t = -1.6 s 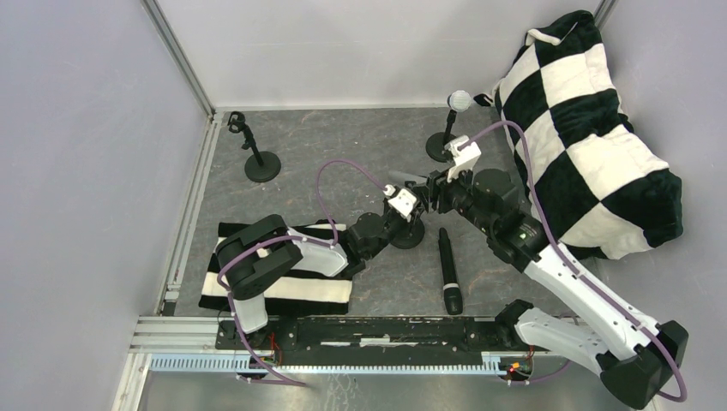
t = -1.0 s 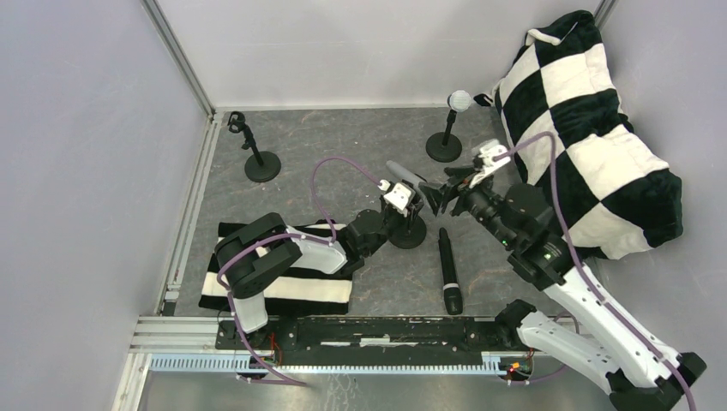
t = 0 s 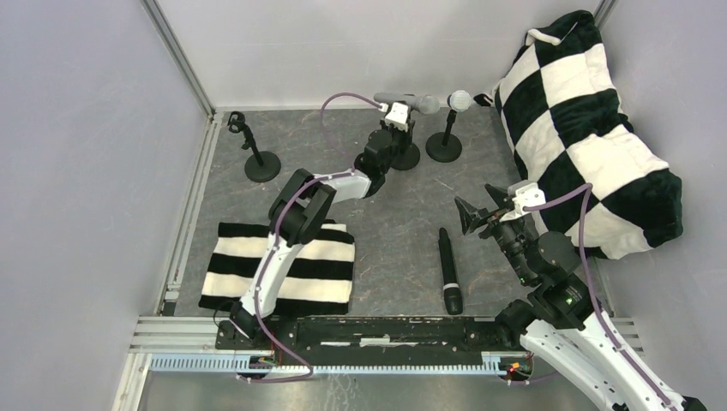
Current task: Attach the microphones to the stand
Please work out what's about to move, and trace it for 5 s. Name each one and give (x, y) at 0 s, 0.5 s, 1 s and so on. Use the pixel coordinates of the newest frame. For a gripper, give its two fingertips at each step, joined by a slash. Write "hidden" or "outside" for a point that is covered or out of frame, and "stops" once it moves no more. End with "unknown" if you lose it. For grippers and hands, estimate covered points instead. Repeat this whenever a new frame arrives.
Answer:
black microphone stand: (254, 151) (254, 151) (254, 151) (254, 151) (254, 151) (256, 146) (281, 157) (324, 179) (368, 202) (387, 218) (385, 220)
robot's left gripper: (405, 119)/(413, 121) (388, 127)/(413, 134) (362, 146)/(391, 153) (283, 160)/(313, 152) (249, 170)/(276, 158) (243, 156)/(268, 144) (260, 140)/(265, 138) (285, 148)/(288, 147) (371, 181)/(375, 182) (388, 211)/(396, 216) (370, 208)/(395, 221)
robot's right gripper: (456, 196)/(484, 184) (456, 196)/(485, 183) (457, 200)/(485, 189) (452, 209)/(480, 197) (451, 211)/(478, 199) (451, 211)/(477, 199) (450, 212)/(476, 199) (451, 211)/(478, 198) (455, 211)/(482, 198) (447, 219)/(473, 211) (438, 246)/(464, 240)

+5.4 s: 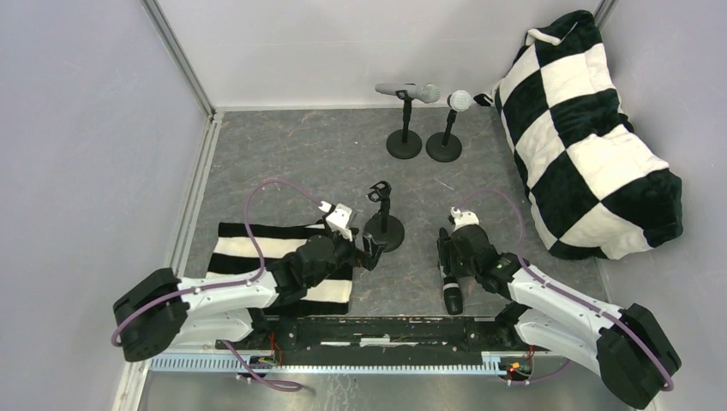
black microphone: (450, 272) (453, 264) (451, 232) (442, 198) (423, 188) (416, 183) (413, 181) (408, 177) (399, 171) (389, 164) (388, 156)
robot's left gripper: (359, 230)/(385, 242) (347, 230)/(374, 240) (346, 202)/(376, 213) (341, 135)/(375, 148) (366, 159)/(389, 183) (375, 174)/(390, 197) (380, 186)/(389, 205) (383, 192)/(387, 202) (375, 187)/(382, 197) (364, 184)/(372, 193) (365, 178)/(373, 187)
robot's right gripper: (439, 265)/(460, 261) (445, 262)/(456, 260) (437, 217)/(448, 212) (427, 192)/(436, 181) (402, 191)/(404, 183) (389, 185)/(389, 179) (386, 186)/(385, 180) (386, 186)/(385, 180) (402, 195)/(406, 181) (436, 189)/(463, 169) (413, 174)/(440, 161)

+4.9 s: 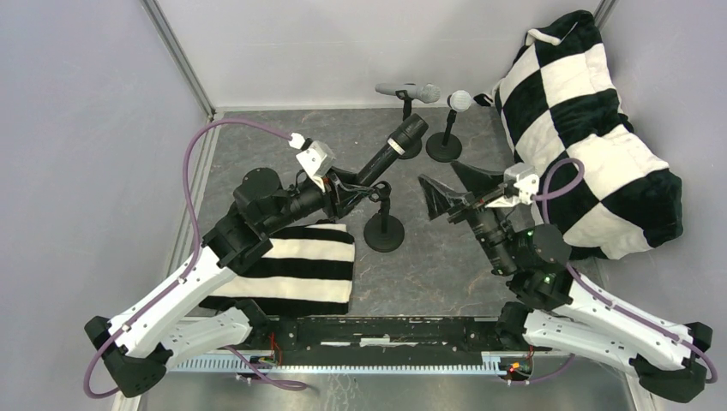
black microphone: (387, 156) (394, 156) (399, 158) (403, 162) (455, 169) (483, 183) (489, 187) (490, 188) (490, 189) stops
robot's left gripper: (365, 178)/(372, 188) (371, 180)/(378, 190) (375, 183)/(380, 194) (376, 184)/(381, 195) (358, 181)/(381, 195) (357, 188)/(380, 187) (372, 185)/(388, 183) (380, 180)/(393, 179) (374, 180)/(398, 182) (379, 198)/(407, 206) (382, 203)/(410, 212)
robot's right gripper: (420, 174)/(450, 160) (390, 165)/(406, 158) (383, 145)/(394, 140) (383, 144)/(388, 141) (439, 144)/(450, 140) (471, 161)/(486, 160) (475, 164)/(491, 164) (476, 166)/(492, 165) (476, 166)/(492, 166) (472, 170)/(488, 170) (471, 172)/(488, 171)

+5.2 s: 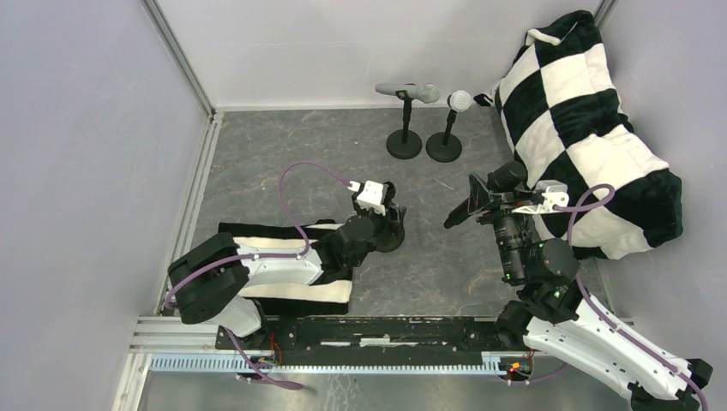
black microphone stand: (386, 220) (390, 222) (392, 225) (393, 218) (394, 208) (394, 209) (395, 209) (395, 209) (397, 212) (398, 219) (399, 221)
black microphone: (488, 194) (483, 196) (478, 200) (478, 202) (478, 203) (478, 204) (479, 205) (479, 205) (475, 206) (455, 207) (427, 203)
robot's left gripper: (383, 201)/(405, 207) (390, 204)/(399, 207) (396, 212)/(404, 217) (400, 191)/(405, 197) (393, 184)/(409, 202) (387, 189)/(411, 207) (387, 184)/(413, 198) (397, 183)/(409, 189) (399, 188)/(406, 192) (407, 198)/(412, 204) (407, 200)/(412, 205)
robot's right gripper: (471, 172)/(487, 172) (465, 176)/(481, 174) (454, 183)/(470, 177) (455, 186)/(471, 179) (455, 188)/(471, 181) (456, 189)/(471, 182) (456, 190)/(472, 183) (456, 190)/(472, 183) (454, 192)/(470, 184) (427, 197)/(441, 185) (400, 195)/(413, 179)

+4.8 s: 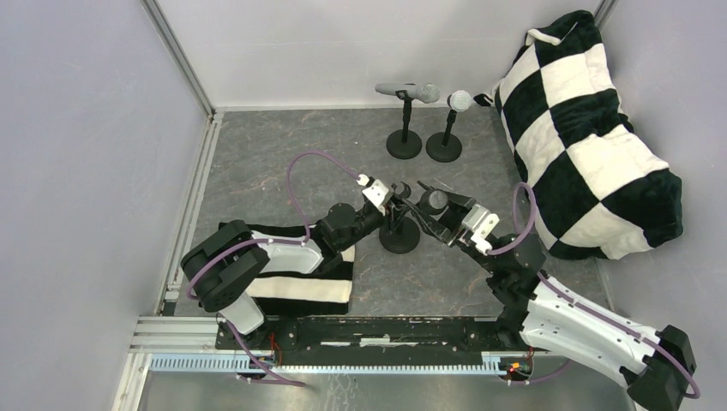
black microphone: (429, 204) (424, 201) (423, 196) (421, 198) (418, 198) (413, 196) (411, 193) (408, 184) (410, 182) (417, 191) (421, 195)
robot's right gripper: (405, 197)/(417, 181) (396, 191)/(408, 174) (395, 183)/(407, 166) (392, 180)/(404, 164) (393, 186)/(405, 170) (390, 184)/(401, 168) (388, 183)/(398, 167) (388, 178)/(394, 162) (391, 183)/(396, 167) (397, 196)/(403, 179) (400, 200)/(406, 182)

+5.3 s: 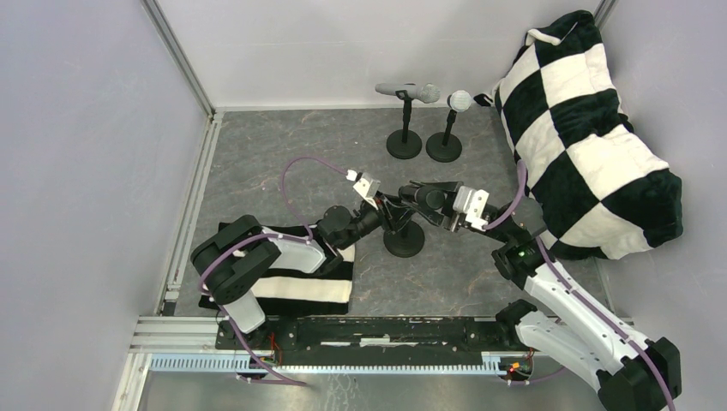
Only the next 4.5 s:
black microphone: (424, 196) (424, 195) (421, 188) (418, 183) (419, 184) (422, 188) (423, 194) (422, 189) (418, 184) (415, 180)
robot's left gripper: (414, 202)/(420, 206) (415, 201)/(421, 206) (416, 201)/(421, 206) (415, 201)/(421, 205) (415, 200)/(421, 205) (415, 200)/(421, 205) (414, 200)/(420, 205) (409, 194)/(416, 198) (404, 188)/(410, 191) (401, 184)/(407, 187)
robot's right gripper: (402, 201)/(408, 184) (404, 198)/(411, 181) (400, 189)/(408, 173) (399, 185)/(406, 170) (400, 187)/(408, 173) (401, 186)/(409, 173) (407, 212)/(420, 188) (420, 218)/(437, 199) (423, 198)/(444, 181) (416, 190)/(436, 175)

